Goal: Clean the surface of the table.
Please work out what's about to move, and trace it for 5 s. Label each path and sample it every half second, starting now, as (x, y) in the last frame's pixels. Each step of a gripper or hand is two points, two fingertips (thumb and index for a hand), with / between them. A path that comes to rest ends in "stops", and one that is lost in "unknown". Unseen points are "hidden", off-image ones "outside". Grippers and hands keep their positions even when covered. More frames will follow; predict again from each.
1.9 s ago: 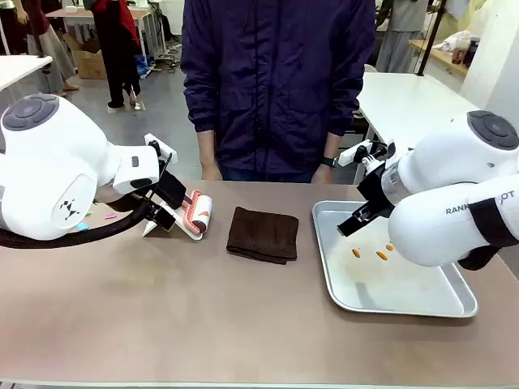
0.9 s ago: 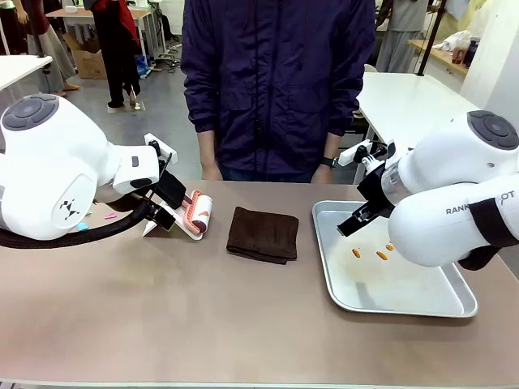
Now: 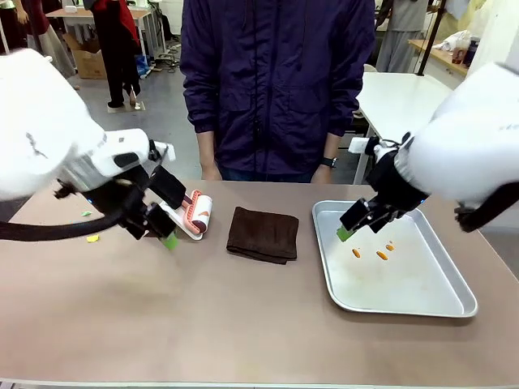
robot's left gripper: (173, 244)/(144, 235) (92, 162)/(79, 170) outside outside outside outside outside (88, 157)/(73, 164) (126, 180)/(108, 189) (127, 177)/(109, 186) (157, 176)/(135, 187)
robot's right gripper: (371, 230)/(340, 235) (422, 213)/(407, 190) outside outside outside outside (478, 158)/(466, 124) (359, 180)/(326, 161) (327, 215)/(291, 198) (325, 214)/(289, 198) (300, 223)/(265, 210)

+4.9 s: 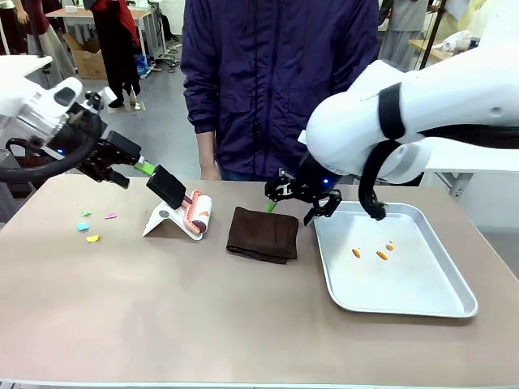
pink lint roller with black handle: (182, 201) (182, 201) (182, 201) (182, 201) (182, 201) (184, 202) (184, 201) (183, 200) (167, 177) (119, 155) (35, 172)
dark brown cloth: (263, 235) (263, 235) (263, 235) (263, 235) (263, 235) (261, 235) (261, 235) (261, 235) (265, 231) (287, 216) (357, 205)
robot's left gripper: (151, 174)/(130, 185) (172, 180)/(149, 194) (174, 179)/(151, 193) (174, 179)/(150, 193) (166, 189)/(166, 190) (168, 186)/(165, 188) (171, 182)/(165, 185) (171, 181)/(165, 185) (160, 158)/(155, 162) (95, 139)/(94, 146) outside
robot's right gripper: (304, 223)/(269, 209) (292, 228)/(258, 220) (296, 232)/(262, 226) (300, 234)/(266, 230) (282, 237)/(281, 237) (281, 237)/(277, 236) (279, 237)/(276, 236) (279, 237)/(276, 236) (279, 232)/(276, 231) (291, 196)/(289, 193) (363, 184)/(363, 180)

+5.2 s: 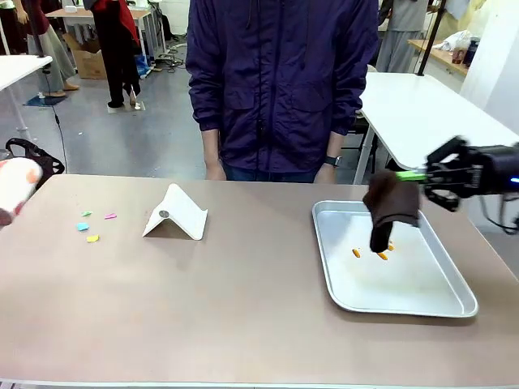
pink lint roller with black handle: (2, 186) (1, 201) (2, 202) (2, 205) (2, 205) (2, 205) (2, 205) (3, 205) (6, 207) (13, 209) (20, 212)
dark brown cloth: (390, 206) (468, 205) (482, 206) stops
hand on the left: (225, 186)/(218, 198) (224, 186)/(217, 198) (223, 186)/(216, 197) (221, 186)/(215, 197) (217, 177)/(212, 182) (139, 164)/(115, 178) stops
robot's right gripper: (408, 181)/(409, 177) (501, 181)/(504, 177) (499, 184)/(501, 180) stops

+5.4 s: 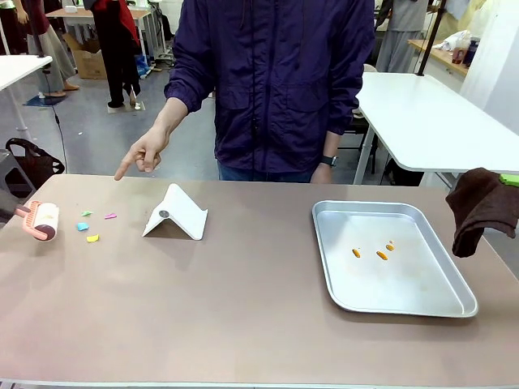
pink lint roller with black handle: (26, 214) (36, 214) (50, 213) (72, 210) (83, 207) (89, 202) (44, 172) (13, 189) (14, 190) (14, 191) (18, 192)
blue paper scrap: (82, 227) (82, 227) (84, 226) hidden hidden (114, 201) (70, 168) (15, 178) (17, 179) (20, 181) (27, 184)
yellow paper scrap: (92, 238) (92, 238) (92, 238) hidden hidden (110, 216) (64, 188) (6, 199) (10, 199) (14, 199) (23, 201)
hand on the left: (141, 166)/(116, 179) (142, 167)/(117, 181) (152, 165)/(132, 177) (194, 162)/(191, 167) (196, 180)/(192, 188) (199, 194)/(193, 204) (205, 186)/(199, 197) (215, 186)/(208, 197) (219, 186)/(213, 197) (224, 186)/(217, 198) (226, 186)/(220, 198)
hand on the right: (312, 188)/(317, 199) (311, 188)/(316, 199) (309, 188)/(314, 199) (308, 189)/(313, 200) (312, 194)/(316, 204) (315, 199)/(319, 208) (307, 189)/(312, 200) (305, 189)/(309, 199) (311, 188)/(315, 199) (317, 188)/(321, 199) (320, 188)/(325, 199)
robot's left gripper: outside (9, 194)/(1, 201) (26, 195)/(19, 201) (55, 194)/(48, 200) (77, 193)/(71, 198) (70, 183)/(63, 188) (5, 149)/(1, 156) outside outside outside outside

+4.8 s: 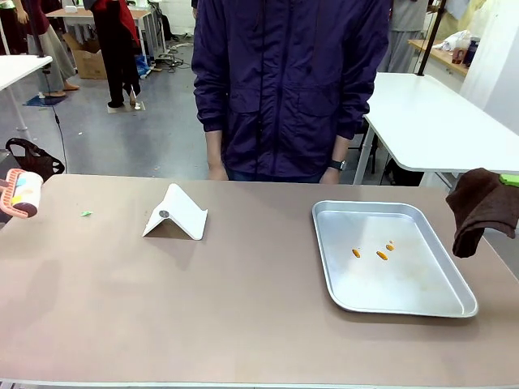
pink lint roller with black handle: (15, 191) (23, 194) (31, 196) (41, 194) (55, 193) (76, 190) (81, 177) (64, 158) (42, 167) (20, 176) (2, 182)
green paper scrap: (86, 214) (86, 214) (86, 214) (86, 214) hidden hidden (104, 187) (100, 166) hidden hidden hidden
blue paper scrap: (21, 182) (36, 188) (52, 194) (72, 194) (93, 203) hidden hidden hidden hidden hidden hidden
yellow paper scrap: (16, 199) (32, 203) (49, 207) (75, 205) (92, 212) hidden hidden hidden hidden hidden hidden
robot's left gripper: outside outside (5, 177)/outside (18, 179)/(11, 184) (34, 177)/(28, 182) (58, 172)/(52, 177) (74, 163)/(68, 167) (38, 137)/(33, 144) outside outside outside

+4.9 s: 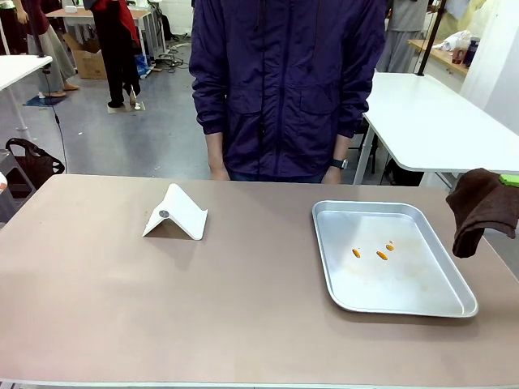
dark brown cloth: (482, 207) (482, 207) (482, 207) (466, 212) (440, 220) (431, 229) (419, 238) (407, 246) (398, 249) (379, 255) (362, 259)
robot's right gripper: (499, 186)/(501, 181) (499, 186)/(501, 181) (499, 186)/(501, 181) (491, 189)/(492, 184) (440, 194)/(439, 193) (435, 213)/(432, 211) (419, 226)/(416, 225) (399, 238)/(397, 237) (382, 245)/(380, 243) (359, 255)/(356, 253) (343, 264)/(341, 263)

